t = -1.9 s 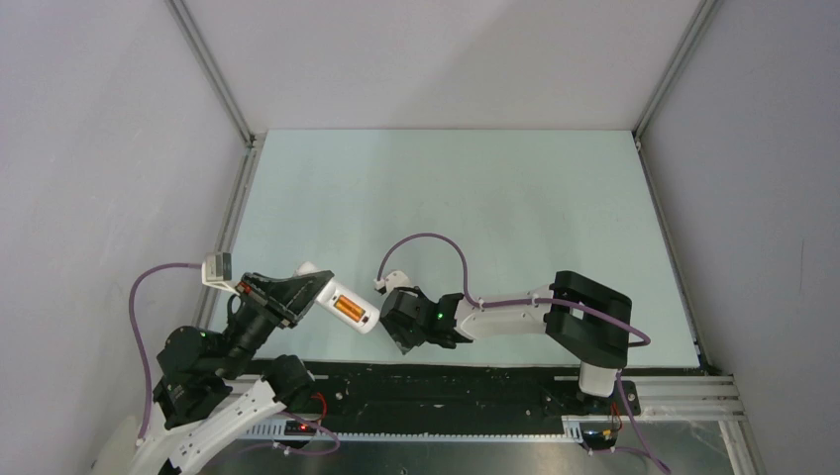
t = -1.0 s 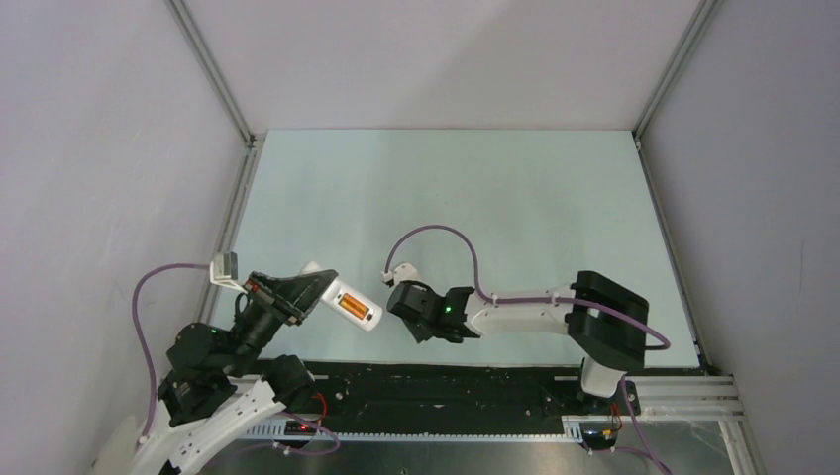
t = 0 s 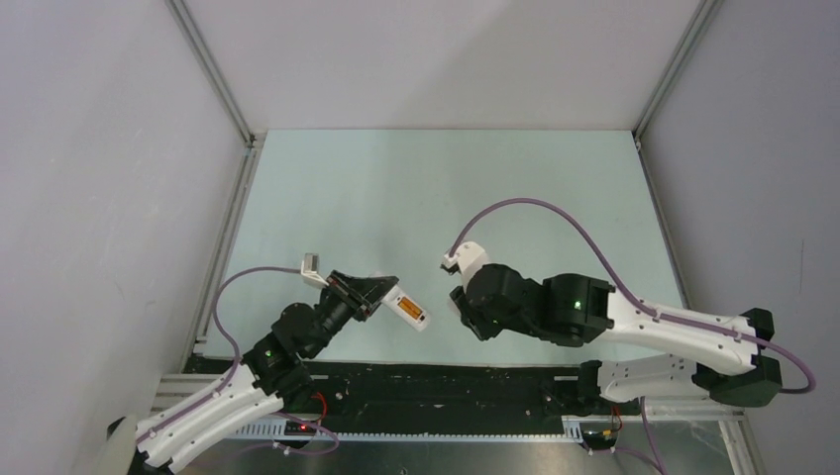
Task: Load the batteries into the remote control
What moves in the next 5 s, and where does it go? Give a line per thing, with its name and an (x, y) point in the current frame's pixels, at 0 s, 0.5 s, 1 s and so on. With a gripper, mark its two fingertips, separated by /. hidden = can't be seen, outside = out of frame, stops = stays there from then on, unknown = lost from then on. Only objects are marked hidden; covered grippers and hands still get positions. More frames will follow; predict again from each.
white battery cover: (459, 310) hidden hidden (412, 312) stops
robot's right gripper: (465, 317)/(472, 310) (435, 310)/(442, 301) (424, 312)/(430, 304) (420, 314)/(426, 306) (417, 315)/(424, 306) (417, 313)/(424, 305) (417, 312)/(424, 304) (415, 313)/(421, 305) (408, 314)/(420, 301) (398, 314)/(420, 291) (429, 295)/(459, 290)

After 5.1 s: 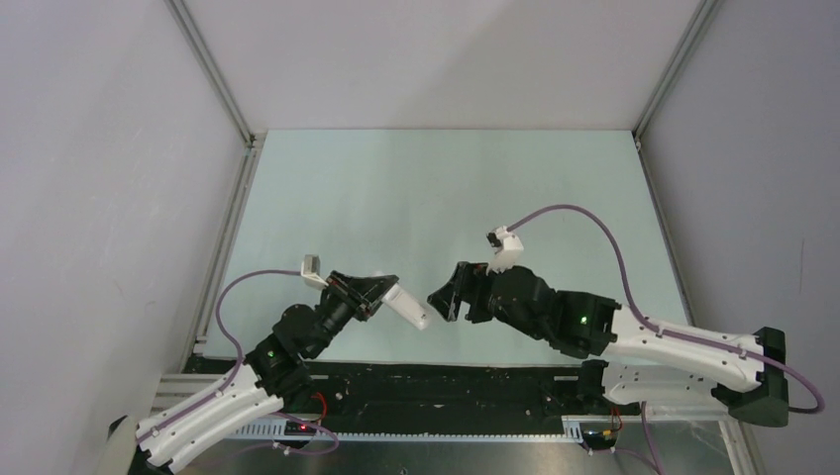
white remote control: (400, 302) (400, 302) (400, 302) (400, 302) (399, 301) (399, 300) (399, 300) (398, 299) (398, 298) (435, 281) (480, 279)
white battery cover: (411, 310) (411, 310) (411, 310) (411, 310) (410, 309) (409, 308) (409, 308) (408, 307) (408, 306) (444, 289) hidden
robot's right gripper: (429, 297)/(459, 294) (421, 295)/(445, 301) (410, 299)/(431, 307) (412, 306)/(428, 313) (416, 309)/(425, 313) (413, 306)/(425, 312) (409, 304)/(422, 311) (405, 307)/(412, 310) (406, 305)/(409, 306) (437, 291)/(441, 291) (487, 299)/(495, 298)

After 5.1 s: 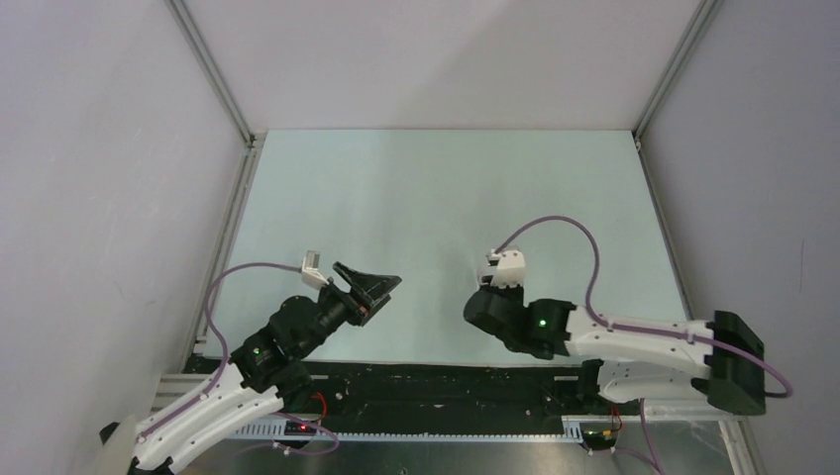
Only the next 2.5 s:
white remote control: (486, 279) (491, 296) (492, 305) stops
robot's left gripper: (388, 293)/(398, 277) (374, 290)/(386, 278) (365, 287)/(378, 275) stops
robot's right gripper: (488, 299)/(495, 298) (493, 307)/(499, 305) (489, 320)/(500, 314) (480, 326)/(499, 314) (446, 327)/(478, 314) (481, 278)/(512, 282)

